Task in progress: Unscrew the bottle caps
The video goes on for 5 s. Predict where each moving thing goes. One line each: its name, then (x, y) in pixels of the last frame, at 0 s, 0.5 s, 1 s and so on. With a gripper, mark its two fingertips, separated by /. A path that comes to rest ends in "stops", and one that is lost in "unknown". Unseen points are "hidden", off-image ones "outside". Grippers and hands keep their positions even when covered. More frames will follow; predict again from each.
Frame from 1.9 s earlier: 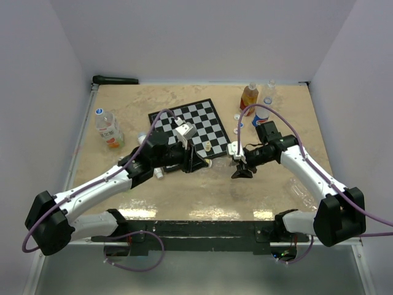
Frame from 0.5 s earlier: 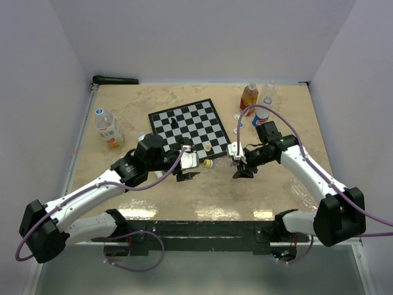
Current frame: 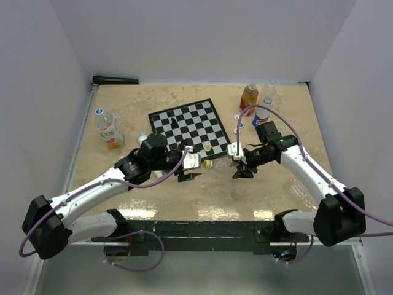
robot's left gripper: (200, 152)/(201, 173) (200, 150)/(202, 172) (201, 149)/(202, 171) (201, 149)/(202, 171) (201, 150)/(202, 171) (200, 150)/(202, 171) (202, 152)/(203, 172) (206, 159)/(206, 172) (207, 161)/(207, 173) (207, 164)/(207, 170) (204, 163)/(207, 167)

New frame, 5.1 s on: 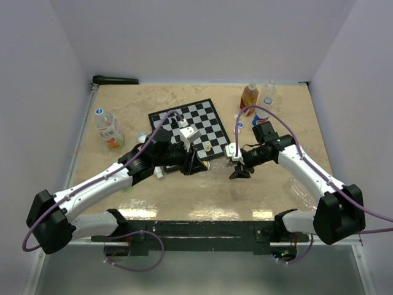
robot's left gripper: (203, 163)/(206, 167) (203, 163)/(206, 167) (193, 150)/(204, 166) (186, 143)/(193, 169) (189, 145)/(193, 171) (189, 146)/(193, 172) (192, 147)/(195, 173) (193, 148)/(196, 174) (202, 148)/(203, 172) (205, 158)/(205, 173) (206, 166)/(206, 169)

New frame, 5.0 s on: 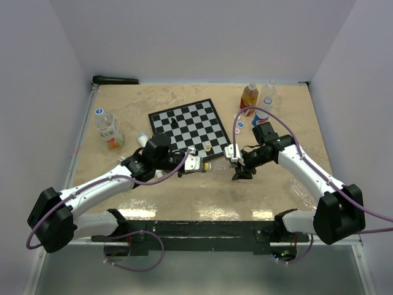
robot's left gripper: (206, 166)/(206, 169) (201, 164)/(204, 168) (199, 162)/(204, 166) (191, 145)/(200, 164) (197, 151)/(198, 173) (205, 156)/(204, 172) (206, 160)/(205, 172) (206, 165)/(206, 169) (203, 164)/(206, 166) (193, 155)/(205, 160) (182, 138)/(194, 159)

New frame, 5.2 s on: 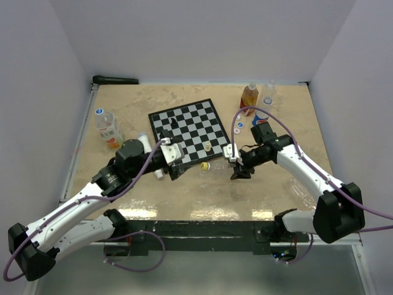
robot's left gripper: (184, 140)/(193, 164) (191, 143)/(196, 168) (193, 146)/(196, 171) (202, 156)/(202, 178) (205, 160)/(205, 174) (205, 164)/(206, 169) (202, 164)/(206, 166) (192, 159)/(206, 167) (185, 146)/(194, 170) (199, 149)/(200, 172) (204, 156)/(204, 172)

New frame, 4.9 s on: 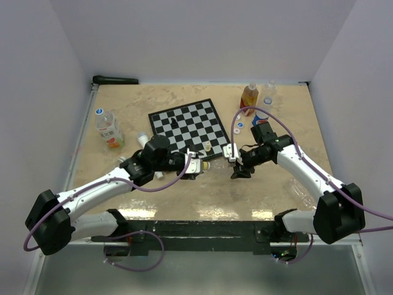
robot's left gripper: (203, 155)/(204, 172) (205, 163)/(205, 171) (206, 165)/(207, 172) (205, 166)/(209, 169) (201, 164)/(209, 169) (194, 140)/(206, 158) (195, 147)/(199, 172) (201, 149)/(201, 174) (202, 151)/(202, 174) stops

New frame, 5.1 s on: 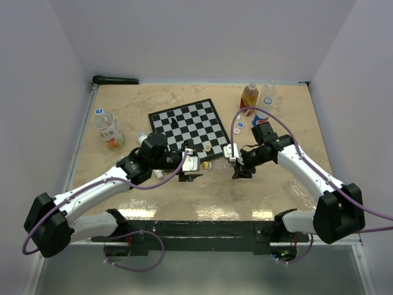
robot's left gripper: (203, 152)/(203, 174) (203, 152)/(203, 174) (202, 152)/(203, 174) (202, 152)/(202, 174) (203, 153)/(203, 174) (206, 159)/(205, 174) (207, 163)/(207, 171) (204, 164)/(207, 167) (202, 163)/(206, 163) (190, 158)/(204, 160) (180, 146)/(193, 164)

